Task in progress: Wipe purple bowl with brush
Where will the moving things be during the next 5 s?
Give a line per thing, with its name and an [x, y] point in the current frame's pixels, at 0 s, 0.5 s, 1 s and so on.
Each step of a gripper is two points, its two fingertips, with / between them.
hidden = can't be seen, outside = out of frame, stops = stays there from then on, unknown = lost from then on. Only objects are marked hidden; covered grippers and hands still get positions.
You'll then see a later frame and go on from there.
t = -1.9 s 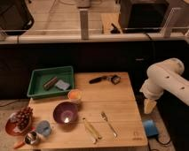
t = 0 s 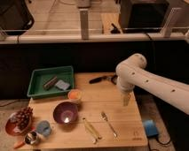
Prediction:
robot's right gripper: [124, 104]/[117, 84] [114, 99]/[107, 81] [107, 95]/[99, 77] [102, 93]/[95, 75] [99, 91]/[92, 74] [103, 88]/[97, 72] [103, 83]/[98, 68] [102, 83]/[97, 68] [101, 83]/[97, 69] [100, 86]/[96, 73] [99, 87]/[95, 73]

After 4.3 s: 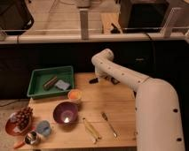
black-handled dish brush: [106, 79] [106, 79] [106, 79] [106, 79] [106, 79] [106, 79] [106, 79] [106, 79] [106, 80] [105, 84] [106, 83]
robot's right gripper: [100, 85]/[97, 73] [100, 87]/[95, 73] [100, 86]/[96, 73] [102, 85]/[99, 73] [103, 85]/[100, 73] [103, 85]/[100, 73] [103, 85]/[100, 73] [103, 85]/[100, 73] [102, 85]/[100, 75] [102, 82]/[101, 80] [102, 81]/[102, 80]

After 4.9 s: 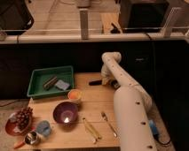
black-handled dish brush: [105, 83] [107, 81] [108, 79] [106, 76] [103, 75] [102, 78] [98, 79] [93, 85] [88, 89] [84, 93] [79, 96]
robot's right gripper: [102, 81]/[102, 80] [102, 81]/[102, 80] [105, 76]/[105, 75] [102, 72]/[102, 72] [99, 72]/[98, 71] [97, 74]/[97, 73] [94, 74]/[93, 73] [88, 80]/[88, 79] [80, 88]/[80, 87] [73, 90]/[72, 88] [66, 94]/[65, 92]

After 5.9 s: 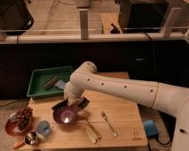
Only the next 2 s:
black-handled dish brush: [71, 103] [57, 104] [54, 106] [54, 110] [54, 113]
robot's right gripper: [66, 100]/[65, 99] [52, 101]/[51, 100] [45, 105]/[44, 104] [46, 111]/[46, 110] [48, 111]/[47, 110]

